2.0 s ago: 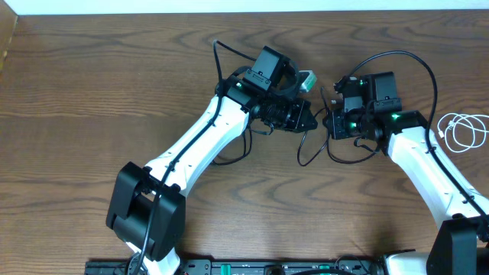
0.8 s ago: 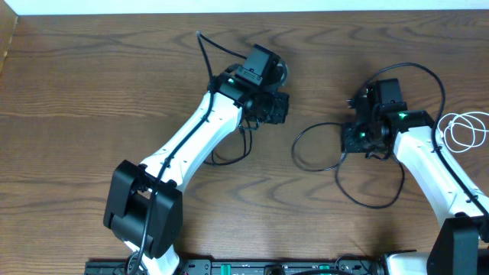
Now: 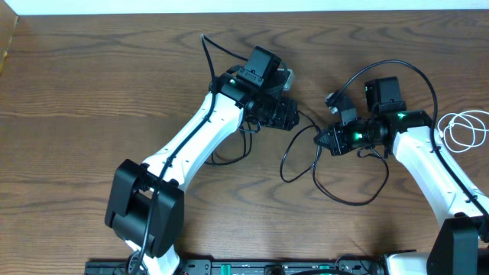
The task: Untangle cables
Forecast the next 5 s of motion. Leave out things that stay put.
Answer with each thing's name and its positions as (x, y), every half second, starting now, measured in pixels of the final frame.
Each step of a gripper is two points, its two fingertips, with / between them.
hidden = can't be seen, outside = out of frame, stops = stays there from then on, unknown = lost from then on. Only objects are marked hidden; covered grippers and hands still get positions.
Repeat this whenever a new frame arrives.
black USB cable: (331, 159) (337, 157) (336, 158) (320, 163) (303, 160) (303, 153) (298, 132) (308, 131) (327, 119) (372, 70) (454, 73)
robot's left gripper: (278, 118)/(297, 121) (289, 123)/(307, 127) (291, 134)/(309, 138) (283, 115)/(284, 115) (277, 115)/(278, 116) (256, 95)/(257, 95) (284, 95)/(286, 96) (301, 99)/(302, 99) (277, 95)/(287, 98) (230, 102)/(252, 106) (229, 105)/(251, 109)
robot's right gripper: (317, 139)/(317, 139) (334, 135)/(334, 135) (329, 134)/(329, 134) (307, 157)/(307, 157) (297, 150)/(297, 150) (324, 126)/(329, 126) (299, 134)/(319, 126) (283, 111)/(295, 99) (297, 106)/(297, 106) (401, 44)/(401, 44) outside

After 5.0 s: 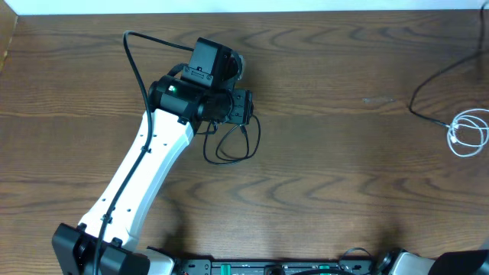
black USB cable: (454, 73) (445, 113) (445, 121) (444, 128) (443, 136) (443, 117) (436, 119) (431, 126) stops
coiled black cable: (233, 140) (233, 140) (233, 140) (233, 140) (233, 140) (233, 140) (233, 140) (233, 140) (233, 140) (240, 137) (256, 139)
robot's left gripper: (229, 105)/(251, 109) (228, 107)/(250, 110) (228, 107)/(250, 110) (228, 107)/(250, 110) (228, 108)/(250, 111) (227, 110)/(249, 113) (227, 112)/(248, 115) (225, 113)/(249, 117) (216, 130)/(239, 133) (231, 132)/(236, 133) (306, 82)/(307, 82)
robot's right gripper: outside outside outside (457, 114)/(475, 137) (419, 148)/(433, 160) (432, 113)/(432, 113) (478, 79)/(486, 94) (421, 88)/(439, 108) (365, 94)/(388, 104) (364, 96)/(386, 106) (353, 99)/(375, 105)

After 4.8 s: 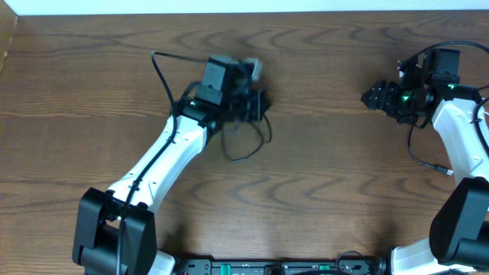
coiled black cable: (246, 134) (270, 145) (294, 156) (312, 165) (307, 163) (311, 152) (368, 108) (442, 72) (452, 92) (461, 112) (461, 112)
robot's left gripper: (272, 99)/(273, 99) (307, 107)/(309, 108) (254, 125)/(270, 126) (231, 132)/(248, 133) (230, 132)/(247, 133) (230, 133)/(247, 134) (229, 133)/(247, 134) (229, 134)/(246, 135) (229, 135)/(246, 136) (228, 135)/(246, 136) (217, 122)/(240, 125)
robot's right gripper: (363, 97)/(385, 107) (341, 102)/(363, 104) (326, 125)/(349, 126) (320, 157)/(350, 167) (319, 147)/(330, 155) (325, 134)/(325, 135) (379, 70)/(379, 70) outside outside outside (401, 72)/(433, 82)

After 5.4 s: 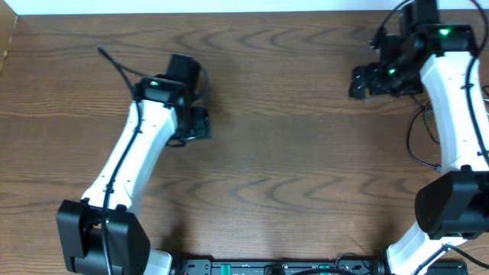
robot's left gripper: (169, 139)/(199, 135) (169, 158)/(199, 153) (169, 157)/(208, 155) (156, 164)/(197, 162) stops
robot's right gripper: (349, 95)/(387, 92) (343, 145)/(378, 147) (353, 139)/(392, 138) (363, 145)/(407, 141) (352, 151)/(395, 144) (364, 138)/(411, 131) (384, 124)/(438, 120) (382, 141)/(435, 139) (369, 153)/(414, 152) stops

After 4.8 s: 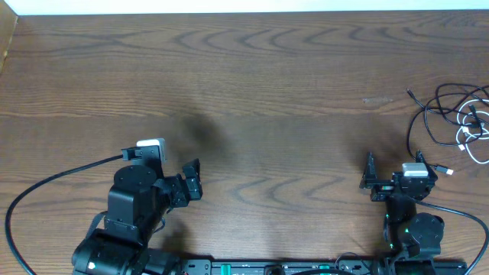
robot's left gripper: (156, 164)/(197, 162) (156, 164)/(197, 162) (147, 168)/(189, 165) (137, 162)/(175, 155) (133, 147)/(175, 145) (150, 153)/(190, 158) stops

